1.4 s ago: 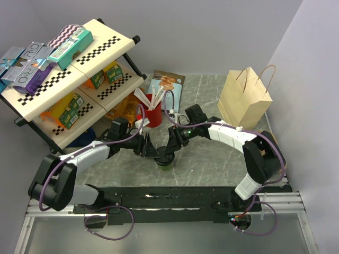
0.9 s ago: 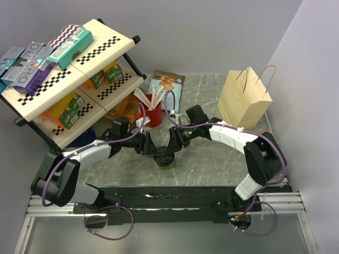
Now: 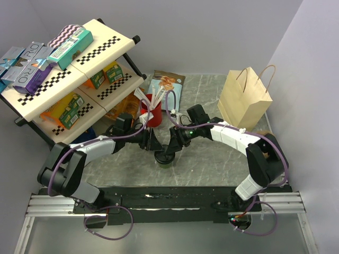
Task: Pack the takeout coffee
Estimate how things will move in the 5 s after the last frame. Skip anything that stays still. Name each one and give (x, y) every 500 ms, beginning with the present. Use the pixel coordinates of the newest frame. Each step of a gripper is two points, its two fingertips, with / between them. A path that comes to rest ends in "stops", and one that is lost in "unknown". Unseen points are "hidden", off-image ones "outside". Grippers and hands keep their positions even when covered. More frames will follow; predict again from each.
robot's left gripper: (160, 147)/(164, 149) (162, 145)/(166, 147) (164, 146)/(166, 148) (163, 145)/(165, 147) (163, 145)/(165, 147) (163, 145)/(165, 147) (162, 145)/(165, 147) (153, 143)/(158, 144) (146, 148)/(152, 147) stops
robot's right gripper: (167, 152)/(171, 149) (167, 151)/(171, 150) (167, 151)/(170, 150) (168, 146)/(173, 137) (165, 158)/(167, 142) (165, 159)/(166, 143) (163, 159)/(165, 144) (160, 158)/(161, 142) (159, 158)/(160, 143) (161, 159)/(162, 144) (162, 158)/(163, 144)

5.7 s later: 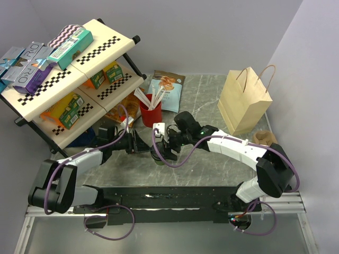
green paper cup: (160, 156) (160, 155) (160, 154) (161, 152) (160, 152) (158, 151) (158, 151) (157, 151) (156, 151) (155, 151) (153, 150)
black cup lid: (159, 152) (160, 151) (160, 150) (161, 149) (160, 147) (157, 146) (157, 146) (157, 147) (156, 147) (155, 148) (152, 147)
robot's left gripper: (148, 151)/(152, 150) (150, 151)/(153, 149) (150, 152)/(154, 149) (152, 149)/(156, 146) (150, 142)/(158, 141) (149, 139)/(157, 139) (147, 139)/(155, 140) (149, 139)/(156, 139) (149, 140)/(155, 140) stops
robot's right gripper: (162, 158)/(163, 144) (163, 159)/(164, 144) (163, 159)/(164, 144) (163, 158)/(165, 143) (174, 167)/(176, 151) (179, 152)/(185, 139) (169, 149)/(174, 142) (160, 150)/(165, 144) (160, 153)/(164, 149) (161, 155)/(165, 152) (164, 161)/(171, 155)

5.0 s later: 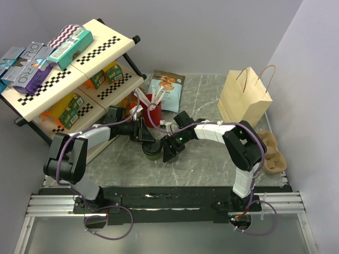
green paper cup: (153, 150) (152, 151) (152, 151) (152, 151) (154, 151) (156, 149) (181, 145) (190, 146) (194, 149) (190, 149) hidden
black cup lid: (152, 147) (152, 148) (151, 148) (151, 147) (153, 147) (156, 146) (177, 150) (187, 154) (190, 155) (184, 153) hidden
robot's left gripper: (150, 141)/(155, 141) (147, 142)/(155, 142) (142, 134)/(150, 143) (142, 138)/(148, 150) (144, 143)/(150, 154) (145, 142)/(151, 153) (141, 148)/(149, 157) (149, 143)/(155, 156) (163, 144)/(167, 159) (163, 145)/(167, 160) (153, 143)/(158, 157)
robot's right gripper: (164, 161)/(170, 156) (164, 154)/(171, 147) (158, 141)/(163, 131) (153, 150)/(153, 135) (155, 151)/(156, 135) (155, 151)/(157, 136) (160, 155)/(164, 141) (161, 149)/(164, 133) (194, 151)/(195, 134) (201, 153)/(196, 136) (190, 152)/(182, 136)

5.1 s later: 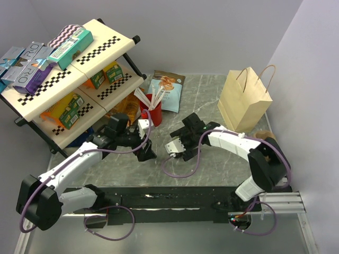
green paper cup: hidden hidden (169, 150) (167, 153) (163, 151) (160, 147) (162, 149) (164, 153) (166, 157) stops
robot's left gripper: (150, 142)/(156, 156) (146, 138)/(153, 151) (149, 140)/(154, 155) (155, 139)/(158, 155) (152, 139)/(157, 154) (151, 134)/(155, 151) (156, 151)/(156, 152) (158, 154)/(158, 154) (161, 155)/(158, 163) (169, 128)/(168, 148) (152, 137)/(159, 152)
robot's right gripper: (188, 152)/(179, 136) (178, 153)/(172, 139) (168, 156)/(167, 146) (163, 158)/(162, 149) (157, 156)/(157, 147) (155, 153)/(155, 143) (156, 154)/(156, 142) (179, 139)/(185, 124) (190, 146)/(198, 132) stops

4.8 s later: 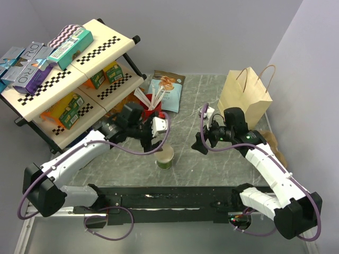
black cup lid: hidden hidden (141, 133) hidden hidden hidden hidden hidden (164, 127) stops
robot's left gripper: (160, 130)/(163, 149) (152, 135)/(160, 149) (142, 121)/(152, 131) (140, 132)/(146, 139) (143, 136)/(147, 140) (145, 139)/(145, 139) (147, 137)/(147, 137) (160, 130)/(160, 130) (159, 129)/(159, 129) stops
robot's right gripper: (192, 146)/(200, 132) (189, 149)/(197, 134) (186, 153)/(192, 139) (186, 153)/(193, 138) (186, 152)/(193, 138) (187, 152)/(194, 138) (188, 150)/(195, 135) (176, 135)/(181, 113) (170, 128)/(174, 110) (168, 126)/(170, 116) (167, 123)/(168, 119)

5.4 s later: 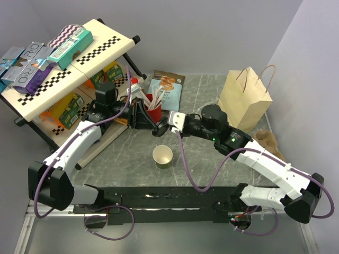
black cup lid: (161, 127) (162, 136) (163, 147) (164, 151) stops
robot's left gripper: (157, 128)/(157, 129) (148, 121)/(150, 130) (131, 123)/(141, 135) (127, 125)/(138, 137) (125, 131)/(137, 142) (126, 134)/(138, 145) (131, 133)/(141, 144) (132, 132)/(141, 144) (132, 132)/(142, 144) (132, 134)/(142, 145) (134, 135)/(144, 145)
robot's right gripper: (168, 120)/(168, 120) (169, 133)/(169, 133) (165, 139)/(165, 139) (169, 144)/(169, 144) (165, 144)/(165, 144) (165, 145)/(165, 145) (165, 144)/(165, 144) (166, 143)/(166, 143) (165, 142)/(165, 142) (165, 143)/(165, 143) (165, 146)/(166, 145)

